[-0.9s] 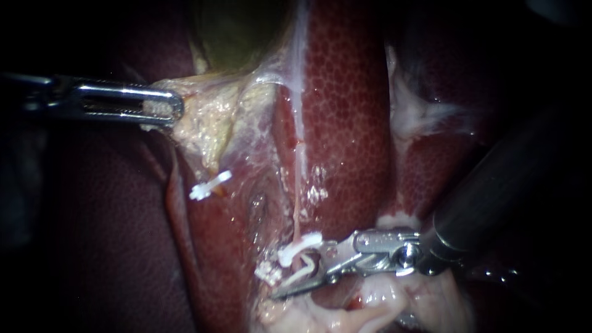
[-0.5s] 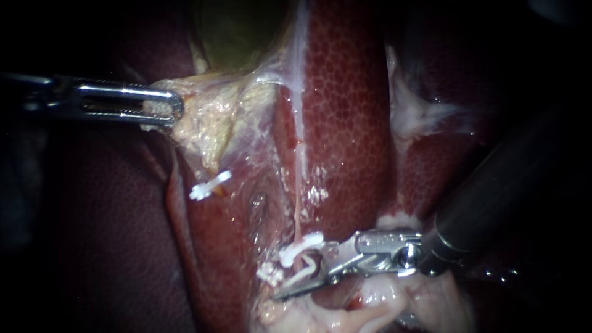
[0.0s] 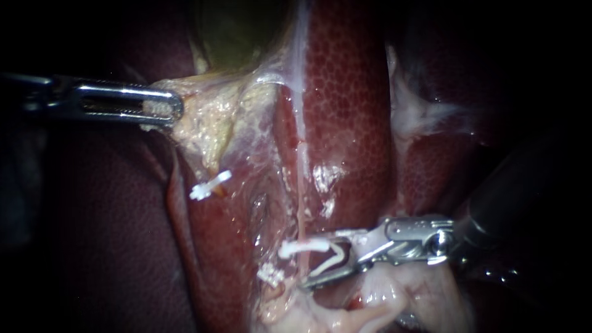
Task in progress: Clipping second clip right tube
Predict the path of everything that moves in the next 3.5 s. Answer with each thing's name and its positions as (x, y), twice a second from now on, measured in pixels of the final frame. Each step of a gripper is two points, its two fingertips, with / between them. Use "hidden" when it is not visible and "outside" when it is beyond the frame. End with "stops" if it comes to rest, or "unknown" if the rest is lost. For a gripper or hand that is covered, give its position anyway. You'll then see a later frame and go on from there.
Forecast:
white surgical clip: (328, 257) (356, 233) (336, 233) (312, 235) (298, 233) stops
right gripper: (302, 243)/(302, 286) (330, 216)/(329, 259) (314, 216)/(308, 260) (290, 221)/(282, 261) (275, 223)/(269, 253) (274, 230)/(269, 252) (271, 236)/(269, 244) (273, 235)/(271, 244)

